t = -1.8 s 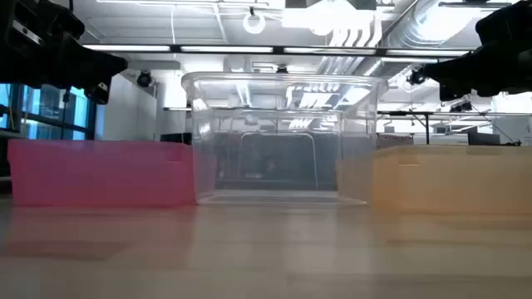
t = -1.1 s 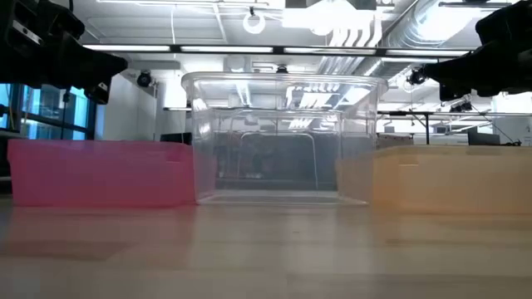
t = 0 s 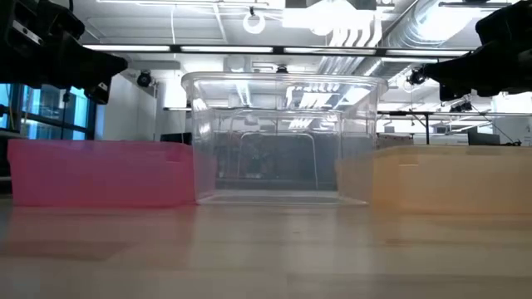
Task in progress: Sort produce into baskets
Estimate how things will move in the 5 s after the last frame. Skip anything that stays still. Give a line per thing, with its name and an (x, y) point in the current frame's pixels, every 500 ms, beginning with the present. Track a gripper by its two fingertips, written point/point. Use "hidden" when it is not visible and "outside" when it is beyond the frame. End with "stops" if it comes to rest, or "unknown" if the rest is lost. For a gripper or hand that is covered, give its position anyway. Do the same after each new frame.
robot's left gripper: (125, 66)/(125, 66) (126, 52)/(126, 52) outside (119, 91)/(119, 91) (102, 127)/(106, 128) (79, 134)/(97, 138) (62, 142)/(91, 149) (64, 161)/(95, 167) (61, 177)/(92, 182) (97, 151)/(118, 150) (138, 79)/(147, 59)

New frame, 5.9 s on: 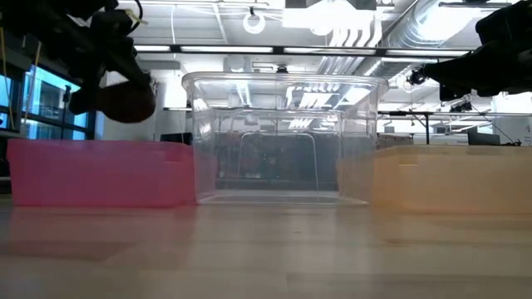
brown potato: (125, 101) (127, 130) (129, 158) (130, 180) stops
dark red round vegetable: hidden hidden hidden hidden hidden hidden hidden (133, 66) (134, 91) (149, 159) (151, 177)
robot's left gripper: (135, 117)/(148, 89) (141, 103)/(163, 57) (153, 101)/(180, 75) (151, 149)/(172, 150) (150, 171)/(169, 175) (152, 177)/(168, 181) (159, 127)/(172, 125) (135, 87)/(145, 62) (136, 110)/(149, 83) (148, 103)/(156, 63) (108, 54)/(102, 9)

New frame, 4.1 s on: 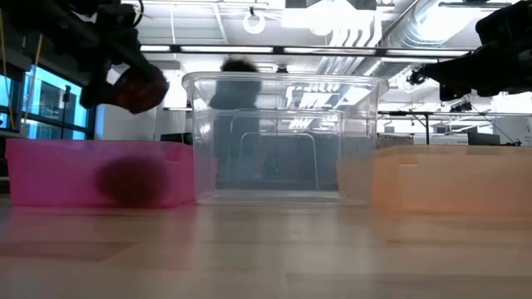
dark red round vegetable: (140, 89) (151, 177) stops
red oblong potato: hidden hidden hidden hidden hidden hidden hidden hidden hidden (107, 101) (110, 134)
robot's left gripper: (144, 109)/(156, 79) (151, 86)/(157, 43) (88, 64)/(75, 19) outside outside outside outside outside (95, 76)/(76, 71) (114, 117)/(107, 112) (111, 128)/(99, 120)

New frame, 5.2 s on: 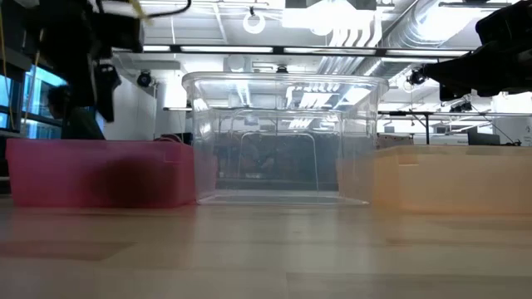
red oblong potato: (112, 177) (121, 178) (127, 178) stops
robot's left gripper: (112, 121)/(96, 107) (160, 34)/outside outside outside outside outside outside stops
robot's right gripper: (424, 74)/(424, 74) (424, 74)/(424, 74) (415, 77)/(415, 77) outside outside (375, 4)/(377, 11) outside outside outside outside outside

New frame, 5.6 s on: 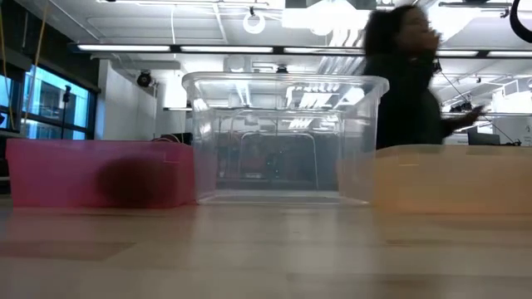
red oblong potato: (127, 178) (127, 178) (127, 178) (127, 178) (127, 178) (127, 178) (126, 178) (122, 178) (118, 178) stops
reddish-brown round potato: hidden hidden hidden (327, 23) (172, 48) (155, 72) (152, 79) (123, 120) (95, 162) (81, 179) (80, 179)
robot's left gripper: outside outside outside outside outside outside outside outside outside (63, 48)/outside outside
robot's right gripper: outside outside outside (238, 2)/(257, 45) (152, 31)/(173, 66) (138, 50)/(161, 82) (139, 50)/(165, 86) (162, 26)/(181, 57) (251, 38)/(262, 61) (348, 20)/(360, 56) (400, 11)/(397, 58)

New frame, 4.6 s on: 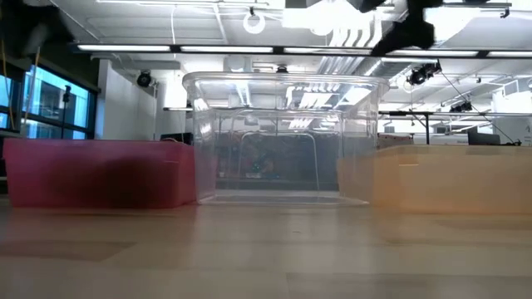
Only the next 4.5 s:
yellow potato: hidden hidden hidden hidden hidden hidden hidden (291, 144) (315, 181) (318, 182)
robot's left gripper: (14, 58)/outside outside outside outside (7, 45)/outside (259, 20)/(270, 5) (264, 48)/(278, 33) (269, 44)/(285, 21) (228, 3)/outside outside
robot's right gripper: (362, 16)/(373, 55) (403, 11)/(398, 58) (398, 14)/(397, 59) (392, 17)/(395, 60) (382, 19)/(389, 58) (363, 7)/(375, 44) (362, 5)/(376, 44) (362, 4)/(375, 44) outside outside

